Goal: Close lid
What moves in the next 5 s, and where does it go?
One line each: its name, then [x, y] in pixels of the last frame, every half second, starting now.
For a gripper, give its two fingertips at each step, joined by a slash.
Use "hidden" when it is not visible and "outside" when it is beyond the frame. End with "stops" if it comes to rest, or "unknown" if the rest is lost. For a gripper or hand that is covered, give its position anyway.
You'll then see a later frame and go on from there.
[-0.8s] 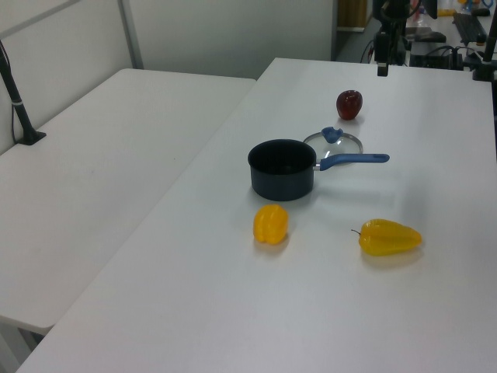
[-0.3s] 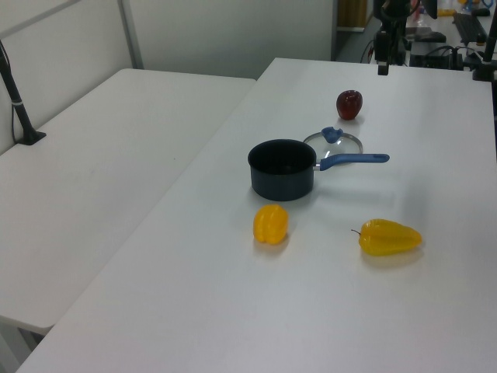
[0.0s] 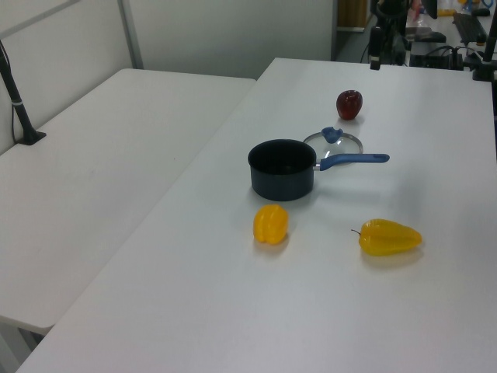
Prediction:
glass lid with blue knob: [332, 146] [332, 146] [332, 146] [332, 146] [332, 146] [332, 146] [329, 140] [323, 120] [306, 110] [297, 133] [288, 142]
gripper: [386, 52]/[375, 69] [361, 75]/[349, 91] [343, 108]/[331, 124] [337, 124]/[326, 140] [335, 127]/[326, 140] [338, 128]/[328, 140] [338, 129]/[329, 139] [330, 103]/[321, 113] [312, 92]/[304, 104] [300, 113]/[295, 127] [293, 125]/[288, 138]

